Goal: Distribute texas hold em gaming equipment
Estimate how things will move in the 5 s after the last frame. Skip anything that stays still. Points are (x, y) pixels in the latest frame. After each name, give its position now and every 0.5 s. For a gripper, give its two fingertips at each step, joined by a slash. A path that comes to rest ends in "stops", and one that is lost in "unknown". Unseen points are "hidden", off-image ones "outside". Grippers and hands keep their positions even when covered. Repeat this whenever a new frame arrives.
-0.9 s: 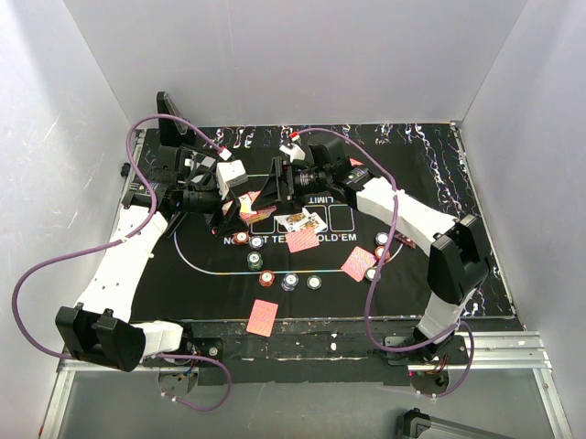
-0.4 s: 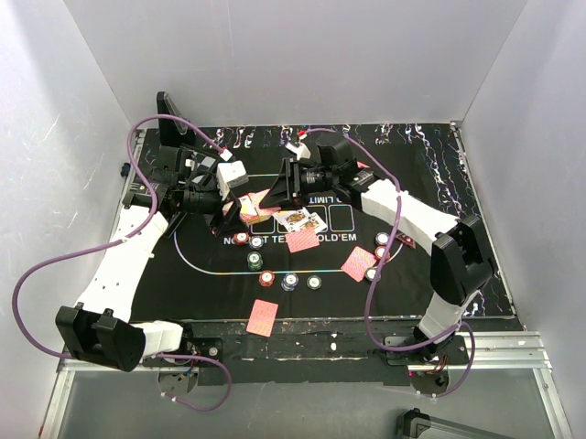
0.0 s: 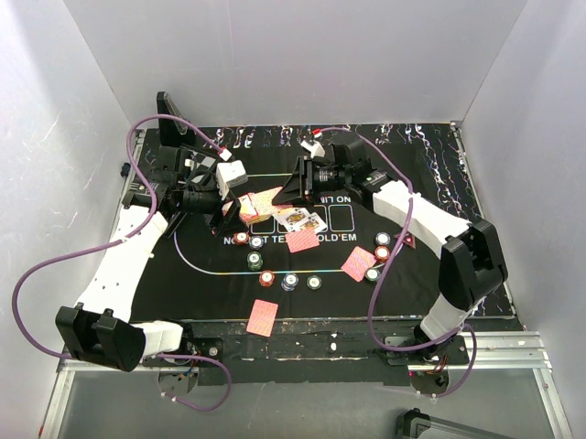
red card box with deck: (255, 207) (255, 207) (255, 207) (255, 207) (256, 214) (256, 223) (254, 234) (254, 241) (255, 247) (252, 248) (250, 250)
red-backed playing card: (271, 200) (296, 196) (303, 226) (299, 234) stops
left gripper: (246, 226)/(240, 200) (246, 226)/(240, 200) (246, 226)/(240, 200) (246, 226)/(240, 200) (248, 233)/(242, 206) (250, 242)/(244, 215) (249, 253)/(244, 225) (251, 259)/(245, 232) (253, 265)/(247, 238) stops
right gripper: (273, 202)/(274, 199) (303, 197)/(304, 194) (305, 222)/(308, 219) (312, 224)/(324, 227) (297, 225)/(311, 226) (280, 227)/(295, 223) (285, 238)/(302, 229) (292, 255)/(302, 227) (268, 253)/(272, 218) (263, 260)/(264, 231) (257, 264)/(258, 238)

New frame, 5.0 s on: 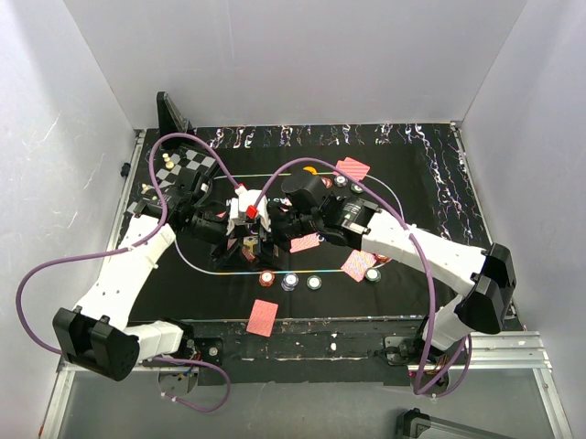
red card box with deck: (250, 250) (252, 249) (253, 248) (254, 248) (258, 254) (260, 269) (255, 290) (264, 299) stops
left gripper: (250, 267)/(245, 239) (251, 267)/(245, 239) (251, 267)/(246, 237) (252, 267)/(247, 235) (243, 252)/(235, 219) (220, 221)/(212, 197) (202, 220)/(205, 205) (190, 218)/(203, 206) (194, 225)/(207, 212) (197, 222)/(209, 210) (204, 226)/(213, 213)
right gripper: (256, 264)/(257, 238) (262, 267)/(263, 238) (262, 265)/(265, 237) (262, 264)/(266, 236) (268, 269)/(272, 243) (270, 280)/(271, 259) (263, 299)/(260, 280) (272, 306)/(264, 284) (347, 239)/(339, 220) (394, 226)/(394, 201) (413, 222)/(421, 195)

